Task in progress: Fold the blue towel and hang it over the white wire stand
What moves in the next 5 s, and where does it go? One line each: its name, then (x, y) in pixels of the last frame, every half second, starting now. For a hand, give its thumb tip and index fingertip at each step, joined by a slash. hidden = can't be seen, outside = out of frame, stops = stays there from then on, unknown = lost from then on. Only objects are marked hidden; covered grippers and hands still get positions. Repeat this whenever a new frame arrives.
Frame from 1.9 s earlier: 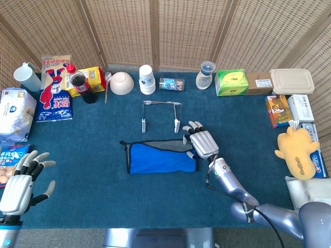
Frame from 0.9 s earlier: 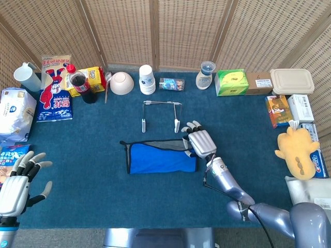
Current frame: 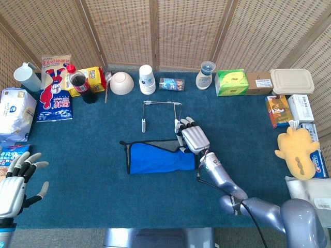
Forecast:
left hand: (47, 182)/(48, 164) (46, 183)/(47, 164) (49, 183)/(50, 164) (56, 181)/(59, 163) (67, 176)/(73, 159) (83, 171)/(91, 156) (101, 171)/(111, 156) (117, 166)/(128, 153) (124, 165)/(135, 153) (123, 166)/(133, 154) (118, 168)/(129, 156)
right hand: (180, 148)/(182, 145) (185, 142)/(186, 139) (186, 148)/(180, 133) (193, 150)/(187, 133) (209, 154)/(203, 136) (223, 161)/(217, 141) (228, 162)/(223, 141) (235, 162)/(231, 141) (238, 162)/(235, 141) stops

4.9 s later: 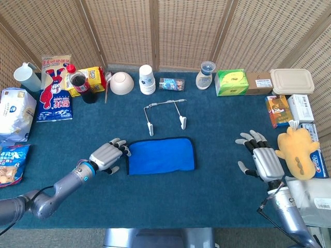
left hand: (118, 168)/(129, 156) (117, 168)/(128, 156) (122, 162)/(134, 149) (135, 153)/(148, 141) (146, 145)/(160, 136) (149, 141)/(159, 135) (150, 137)/(158, 134) (147, 137)/(155, 133) (143, 136)/(151, 132) (143, 142)/(154, 136) (136, 151)/(151, 137)
right hand: (239, 162)/(236, 141) (240, 162)/(237, 141) (241, 162)/(239, 142) (245, 163)/(243, 142) (249, 163)/(248, 142) (254, 164)/(254, 142) (258, 164)/(258, 142) (259, 164)/(259, 142) (258, 164)/(259, 142) (257, 164)/(257, 142) (254, 164)/(254, 142)

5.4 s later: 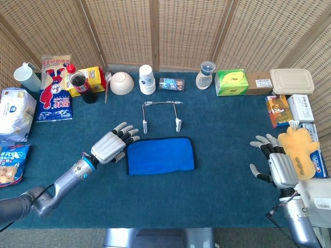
blue towel: (161, 156) (161, 156) (161, 156) (161, 156) (161, 156) (161, 156) (161, 156) (161, 155) (148, 145) (155, 133) (151, 130)
left hand: (124, 154)/(139, 138) (125, 160)/(140, 145) (122, 161)/(137, 147) (122, 162)/(136, 148) (124, 162)/(139, 148) (129, 161)/(144, 147) (132, 160)/(138, 154) (134, 160)/(139, 151) (133, 141)/(140, 129) (145, 131)/(151, 118) (144, 126)/(149, 113)
right hand: (251, 165)/(251, 144) (253, 165)/(253, 144) (253, 165)/(253, 144) (253, 165)/(254, 144) (255, 166)/(255, 144) (258, 165)/(259, 144) (260, 165)/(262, 143) (260, 166)/(262, 144) (262, 169)/(264, 147) (267, 171)/(271, 149) (269, 172)/(273, 150)

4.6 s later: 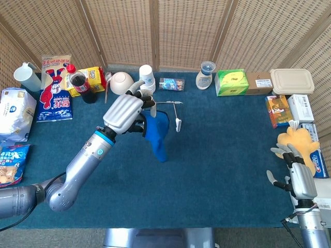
blue towel: (156, 131) (150, 130) (148, 129) (152, 127) (156, 121) (159, 115) (161, 106) (163, 103) (163, 105) (163, 109) (163, 112)
left hand: (146, 130)/(153, 116) (143, 126)/(148, 112) (142, 123)/(145, 110) (145, 120)/(148, 107) (150, 112)/(152, 99) (155, 103)/(156, 91) (159, 95)/(160, 82) (161, 88)/(162, 75) (160, 90)/(161, 78) (158, 84)/(160, 53) (159, 84)/(163, 55)
right hand: (268, 171)/(272, 149) (269, 172)/(273, 150) (270, 174)/(274, 151) (271, 175)/(276, 152) (274, 176)/(280, 153) (277, 177)/(284, 154) (281, 179)/(288, 156) (283, 180)/(291, 157) stops

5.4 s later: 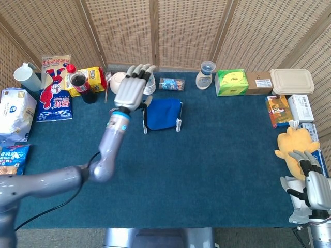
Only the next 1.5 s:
left hand: (151, 97)/(155, 67) (105, 124)/(106, 95) (57, 162)/(56, 135) (23, 193)/(19, 169)
right hand: (281, 178)/(289, 154) (277, 175)/(283, 150) (273, 174)/(278, 149) (270, 176)/(272, 150)

